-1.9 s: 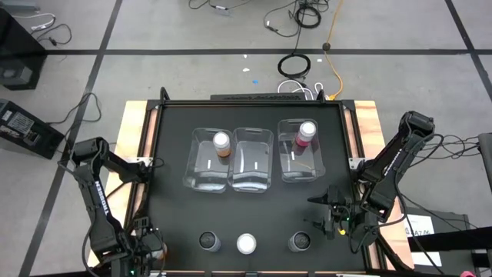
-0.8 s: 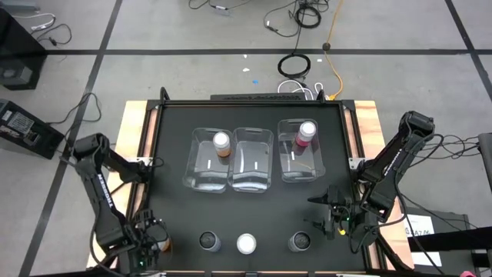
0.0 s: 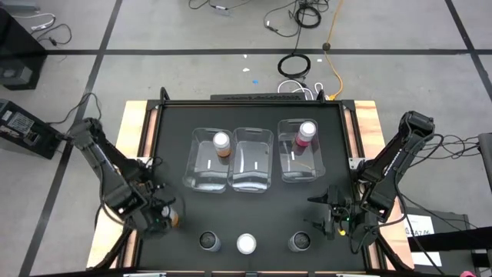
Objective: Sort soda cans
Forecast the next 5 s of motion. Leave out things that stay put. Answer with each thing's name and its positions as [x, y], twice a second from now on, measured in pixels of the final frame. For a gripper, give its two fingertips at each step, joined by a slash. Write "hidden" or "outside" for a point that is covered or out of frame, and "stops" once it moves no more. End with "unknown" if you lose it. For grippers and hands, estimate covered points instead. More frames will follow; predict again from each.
orange bottle with white cap: [170, 217] [177, 195] [181, 184] [189, 170] [195, 162] [200, 159] [203, 156] [203, 153] [205, 148] stops
left gripper: [165, 225]/[174, 208] [171, 201]/[182, 187] [178, 187]/[187, 173] [190, 174]/[198, 160] [199, 167]/[206, 154] [205, 164]/[212, 151] [206, 161]/[213, 148] [203, 159]/[212, 147] [202, 156]/[212, 144] stops

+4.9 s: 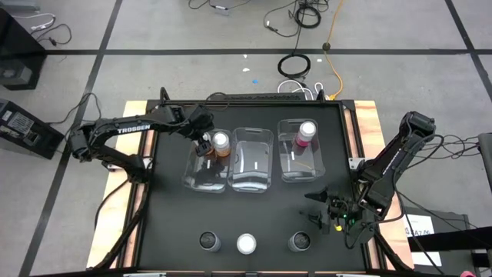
left gripper: [201, 155]/[212, 142] [201, 155]/[212, 142] [201, 155]/[213, 142] [198, 153]/[212, 140] [187, 158]/[202, 145] [175, 163]/[191, 152] [175, 184]/[193, 172] [177, 207]/[195, 193] [175, 224]/[193, 209] [170, 238]/[187, 223] [168, 241]/[180, 219]
right gripper: [304, 195]/[299, 212] [304, 195]/[299, 212] [304, 195]/[299, 212] [304, 195]/[299, 212] [304, 194]/[299, 213] [304, 194]/[299, 213] [304, 194]/[299, 213] [304, 194]/[299, 213] [303, 192]/[297, 212] [301, 188]/[295, 209] [297, 186]/[291, 210]

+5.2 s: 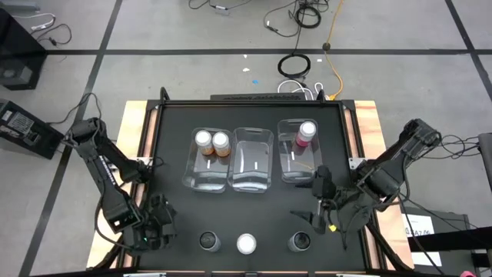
silver can with dark top: [299, 242] [299, 242] [299, 242] [299, 242] [299, 242] [299, 242] [298, 242] [287, 222] [271, 181] [263, 155] [262, 147]
left gripper: [168, 239]/[177, 213] [176, 235]/[180, 211] [179, 234]/[182, 209] [180, 234]/[183, 209] [180, 234]/[183, 210] [181, 235]/[183, 211] [181, 235]/[183, 211] [181, 235]/[183, 211] [183, 233]/[184, 209] [188, 227]/[188, 203] [188, 227]/[188, 203]
right gripper: [295, 185]/[290, 212] [304, 210]/[294, 220] [302, 227]/[289, 229] [302, 236]/[286, 234] [303, 243]/[284, 236] [304, 244]/[284, 237] [303, 243]/[284, 235] [294, 228]/[284, 211] [281, 188]/[273, 170] [269, 162]/[262, 145] [266, 154]/[259, 138]

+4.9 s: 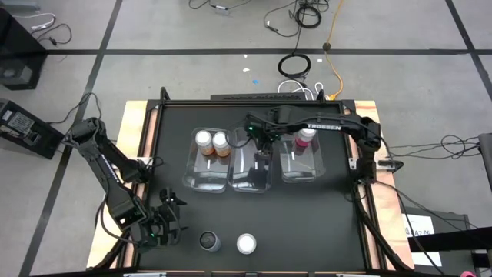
left gripper: [188, 227]/[188, 203] [189, 229]/[188, 205] [189, 230]/[189, 206] [189, 230]/[189, 206] [189, 230]/[189, 206] [189, 230]/[189, 206] [189, 230]/[189, 206] [189, 230]/[189, 206] [189, 230]/[189, 206] [190, 232]/[190, 209] [192, 239]/[193, 216]
right gripper: [266, 155]/[259, 138] [264, 153]/[258, 137] [264, 154]/[258, 137] [265, 154]/[257, 137] [265, 155]/[257, 136] [265, 155]/[258, 135] [268, 152]/[261, 132] [292, 152]/[281, 137] [295, 185]/[282, 169] [290, 237]/[283, 219] [296, 263]/[290, 242]

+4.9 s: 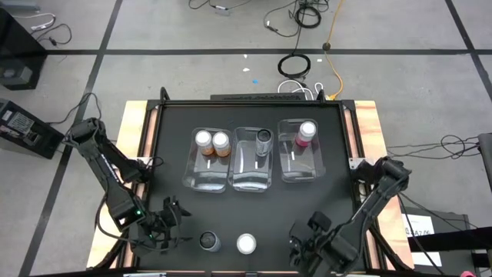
left gripper: [192, 238]/[192, 215] [191, 245]/[196, 221] [195, 250]/[200, 225] [198, 253]/[205, 229] [202, 255]/[212, 232] [205, 255]/[215, 232] [206, 254]/[217, 232] [207, 253]/[218, 232] [206, 251]/[216, 233] [206, 249]/[215, 234] [206, 246]/[215, 231]
right gripper: [297, 262]/[291, 241] [294, 268]/[290, 248] [298, 240]/[288, 240] [300, 223]/[287, 235] [300, 222]/[287, 235] [300, 222]/[287, 236] [300, 223]/[287, 237] [299, 225]/[286, 239] [300, 229]/[287, 244] stops

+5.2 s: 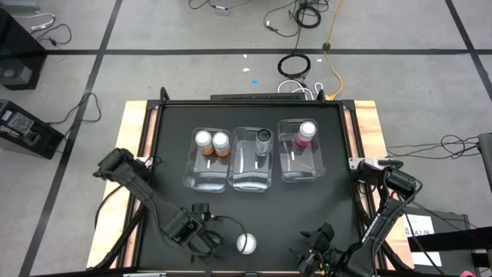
silver can with dark top: hidden [224, 196] [233, 155] [238, 145] [240, 144] stops
left gripper: [206, 244]/[215, 229] [215, 210]/[225, 193] [224, 165]/[234, 148] [229, 155]/[244, 140] [233, 153]/[247, 139] [237, 152]/[250, 138] [239, 152]/[252, 138] [239, 152]/[253, 138] [238, 152]/[253, 137] [236, 151]/[254, 135] [234, 150]/[255, 134]
right gripper: [300, 232]/[289, 249] [298, 234]/[288, 251] [298, 234]/[286, 249] [291, 226]/[278, 239] [288, 225]/[274, 236] stops

